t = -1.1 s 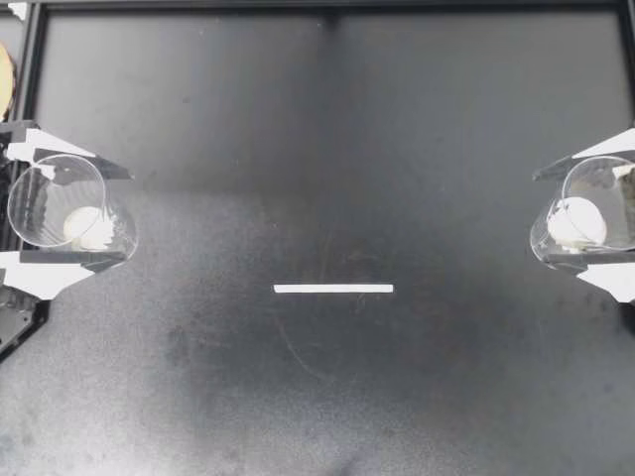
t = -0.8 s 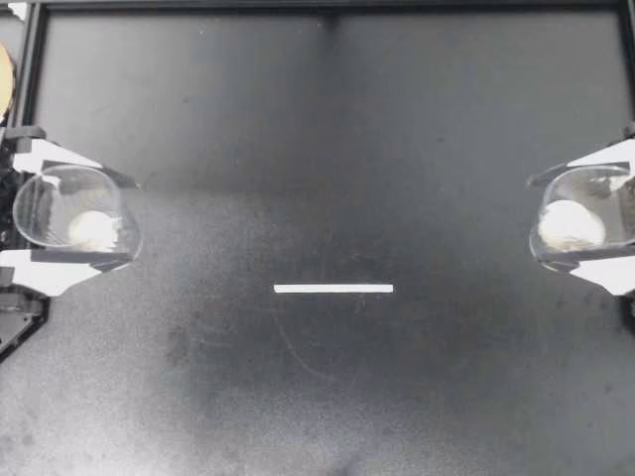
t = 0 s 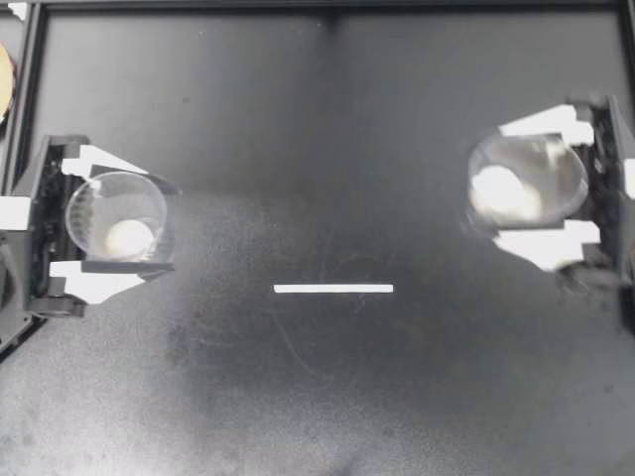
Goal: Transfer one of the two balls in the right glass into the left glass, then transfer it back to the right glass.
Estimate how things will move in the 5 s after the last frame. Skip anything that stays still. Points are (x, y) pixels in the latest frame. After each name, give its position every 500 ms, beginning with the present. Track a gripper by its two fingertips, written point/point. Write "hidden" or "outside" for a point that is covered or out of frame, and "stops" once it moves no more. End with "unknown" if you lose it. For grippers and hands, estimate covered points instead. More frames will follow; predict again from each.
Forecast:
clear plastic glass: (120, 221) (169, 222) (230, 227) (247, 233) (265, 239) (275, 241) (277, 238) (277, 237) (269, 238) (209, 237) (139, 210)
clear plastic glass: (527, 180) (435, 111) (351, 98) (330, 90) (309, 82) (293, 79) (285, 83) (282, 83) (287, 101) (339, 117) (392, 162)
white ping-pong ball: (130, 241) (176, 244) (227, 250) (245, 254) (263, 258) (276, 258) (280, 253) (281, 252) (272, 254) (218, 254) (150, 217)
white ping-pong ball: (495, 190) (409, 121) (345, 101) (330, 98) (314, 95) (302, 96) (294, 104) (284, 173) (280, 239) (231, 253) (160, 223)
white ping-pong ball: (519, 204) (438, 119) (365, 79) (346, 71) (327, 62) (312, 57) (302, 57) (293, 107) (289, 122) (347, 115) (393, 177)
robot's left gripper: (163, 183)/(158, 271) (210, 186)/(206, 272) (262, 192)/(260, 277) (285, 200)/(280, 289) (307, 205)/(302, 294) (310, 205)/(306, 294) (310, 203)/(307, 290) (310, 202)/(308, 288) (308, 205)/(305, 292) (249, 204)/(244, 290) (173, 183)/(167, 276)
robot's right gripper: (457, 214)/(460, 130) (362, 148)/(379, 53) (288, 122)/(307, 29) (262, 111)/(283, 25) (248, 102)/(271, 28) (238, 96)/(257, 36) (231, 102)/(249, 52) (227, 105)/(247, 59) (231, 113)/(258, 34) (288, 131)/(317, 49) (349, 192)/(372, 112)

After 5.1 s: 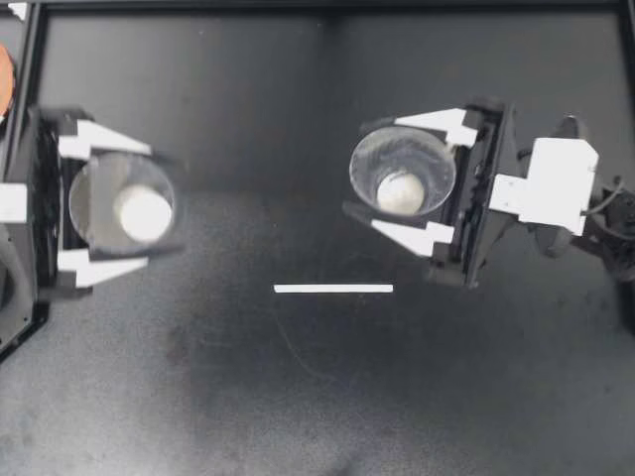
clear plastic glass: (125, 203) (142, 142) (164, 95) (191, 82) (191, 77) (190, 73) (190, 73) (191, 75) (190, 77) (180, 79) (73, 94)
clear plastic glass: (402, 173) (339, 214) (285, 247) (256, 258) (245, 257) (237, 254) (234, 247) (231, 238) (229, 231) (229, 231) (249, 237)
white ping-pong ball: (137, 207) (150, 132) (168, 77) (191, 64) (193, 57) (194, 53) (193, 54) (192, 57) (191, 71) (186, 110) (96, 92)
white ping-pong ball: (146, 216) (162, 151) (181, 103) (203, 95) (198, 93) (195, 92) (193, 93) (193, 97) (197, 125) (215, 242) (242, 253)
white ping-pong ball: (401, 193) (339, 234) (287, 266) (260, 277) (251, 275) (244, 272) (243, 265) (241, 256) (241, 250) (244, 249) (271, 256)
robot's left gripper: (165, 158)/(165, 253) (152, 51)/(175, 155) (197, 27)/(220, 128) (211, 15)/(240, 108) (209, 16)/(239, 100) (209, 23)/(238, 99) (205, 30)/(236, 98) (205, 36)/(235, 97) (203, 40)/(234, 96) (188, 22)/(226, 105) (86, 21)/(132, 125)
robot's right gripper: (347, 205)/(367, 126) (302, 258)/(314, 182) (236, 292)/(243, 215) (214, 305)/(220, 228) (202, 304)/(209, 226) (191, 303)/(198, 224) (189, 290)/(199, 214) (186, 281)/(196, 206) (183, 273)/(194, 198) (183, 273)/(194, 199) (207, 280)/(217, 208)

